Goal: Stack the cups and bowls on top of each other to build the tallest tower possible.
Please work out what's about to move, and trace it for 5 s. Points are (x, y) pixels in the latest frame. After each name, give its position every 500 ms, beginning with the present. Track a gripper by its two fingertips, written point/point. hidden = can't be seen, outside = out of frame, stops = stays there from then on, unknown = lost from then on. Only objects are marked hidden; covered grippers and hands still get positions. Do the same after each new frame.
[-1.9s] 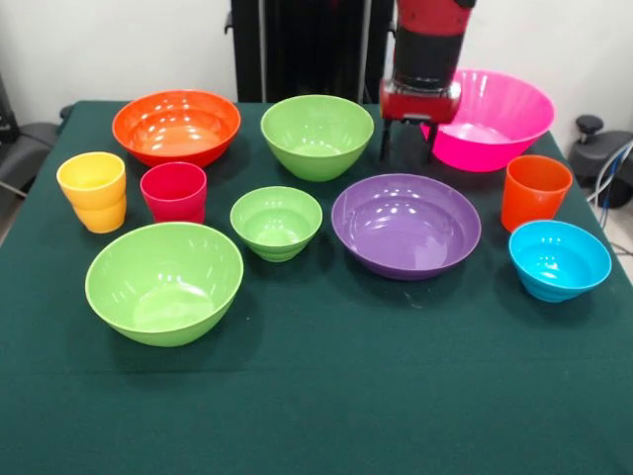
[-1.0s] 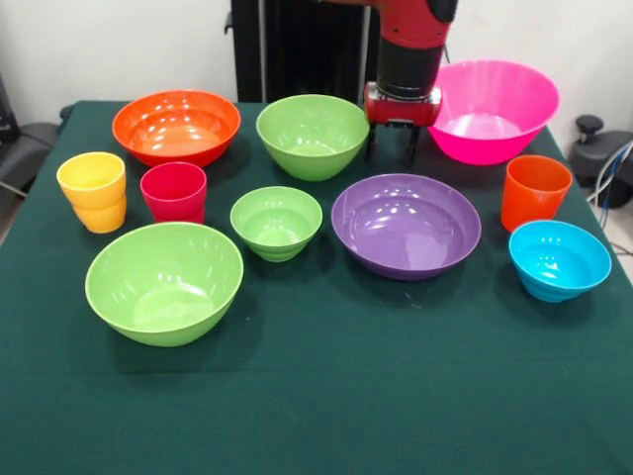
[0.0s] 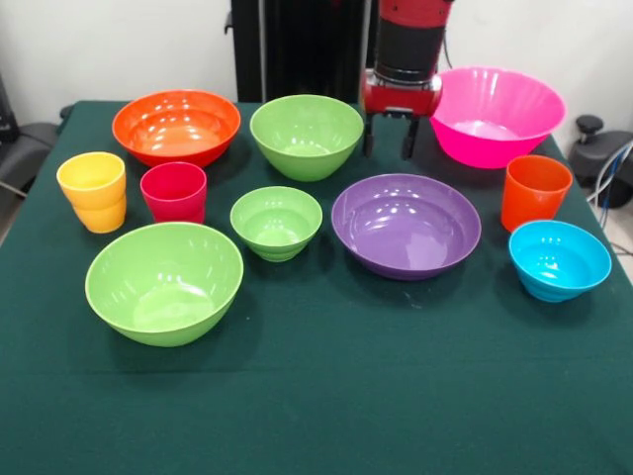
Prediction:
large pink bowl: (493, 116) (493, 116) (493, 116) (493, 116) (493, 116) (493, 116) (493, 116) (493, 116) (491, 115) (470, 112) (472, 114)
red and black gripper: (368, 156)/(407, 159) (374, 142)/(417, 144) (378, 118)/(423, 121) (391, 94)/(436, 97) (420, 92)/(464, 95) (417, 97)/(459, 101) (411, 97)/(454, 101) (410, 107)/(451, 110) (399, 125)/(439, 126) (391, 133)/(428, 136) (393, 132)/(430, 136)

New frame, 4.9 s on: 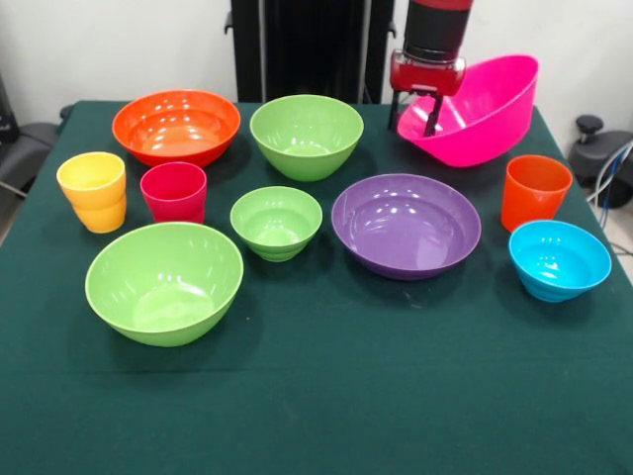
large pink bowl: (471, 113) (478, 118) (486, 120) (493, 122) stops
red and black gripper: (392, 133)/(429, 137) (396, 129)/(433, 133) (398, 129)/(435, 132) (401, 127)/(439, 130) (403, 127)/(441, 129) (404, 127)/(442, 129) (404, 127)/(442, 129) (404, 127)/(442, 129) (404, 127)/(442, 129) (404, 128)/(443, 129) (410, 131)/(439, 130)

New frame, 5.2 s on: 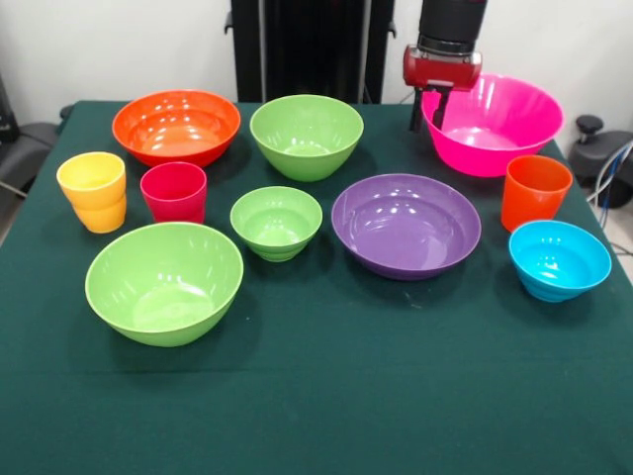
large pink bowl: (491, 124) (491, 124) (492, 126) (512, 110) (549, 57) (562, 36) (531, 43) (487, 57) (498, 61) (476, 65) (468, 70)
red and black gripper: (414, 132)/(436, 130) (414, 132)/(436, 130) (416, 131)/(438, 129) (449, 94)/(465, 92) (481, 37)/(498, 36) (490, 14)/(507, 13) (454, 21)/(470, 20) (410, 40)/(426, 38) (423, 49)/(440, 47) (404, 58)/(419, 56) (395, 63)/(409, 60)

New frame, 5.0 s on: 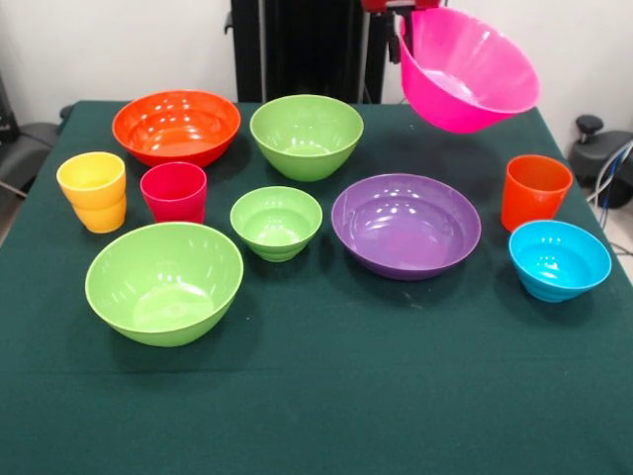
large pink bowl: (468, 70) (464, 71) (451, 73) (455, 103) (463, 131) (460, 146) (440, 145) (427, 148) (430, 159) (434, 165) (425, 159)
orange cup: (534, 194) (534, 194) (534, 194) (534, 194) (552, 195) (600, 214) hidden hidden hidden hidden hidden
red and black gripper: (395, 63)/(409, 60) (391, 65)/(405, 62) (377, 65)/(392, 62) (375, 94)/(392, 90) (382, 124)/(398, 120) (380, 140)/(395, 136) (360, 141)/(376, 137) (349, 145)/(364, 141) (356, 153)/(372, 149) (358, 157)/(375, 153) (346, 149)/(363, 145)

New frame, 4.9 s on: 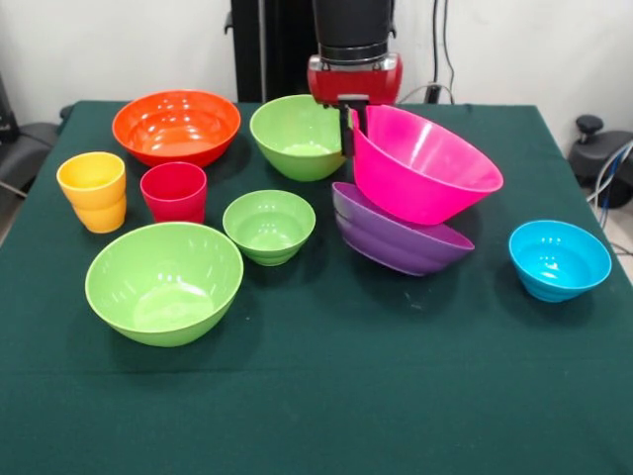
large pink bowl: (424, 164) (425, 137) (440, 94) (449, 82) (454, 80) (455, 89) (446, 101) (426, 112) (417, 120) (418, 126) (422, 127)
shallow purple bowl: (401, 230) (378, 250) stops
small green bowl: (269, 227) (255, 225) stops
red and black gripper: (348, 157)/(364, 152) (339, 118)/(357, 114) (348, 66)/(367, 62) (356, 56)/(375, 50) (360, 58)/(380, 51) (362, 69)/(382, 62) (354, 85)/(374, 78) (336, 97)/(355, 91) (327, 104)/(345, 99) (327, 110)/(345, 105) (330, 110)/(348, 104)

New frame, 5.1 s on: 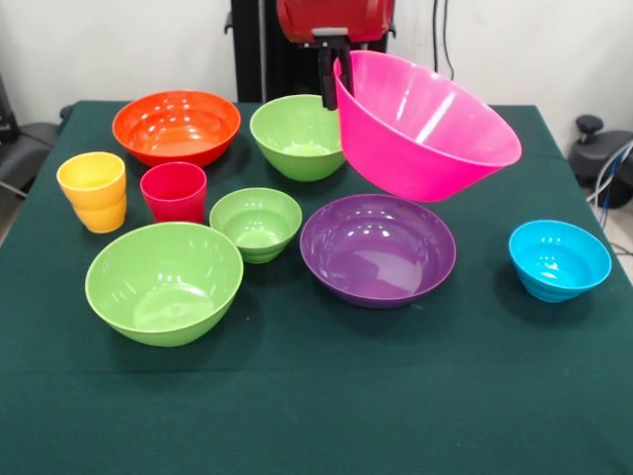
large pink bowl: (423, 127) (433, 140) (440, 163) (432, 170) (421, 173) (406, 173) (399, 180) (381, 215) (374, 230) stops
red and black gripper: (330, 110)/(349, 104) (336, 123)/(355, 116) (340, 147)/(360, 141) (333, 154)/(352, 149) (322, 157)/(340, 153) (307, 156)/(326, 154) (301, 156)/(325, 154) (290, 153)/(335, 154) (289, 152)/(342, 154) (314, 149)/(369, 150) (300, 131)/(354, 131)

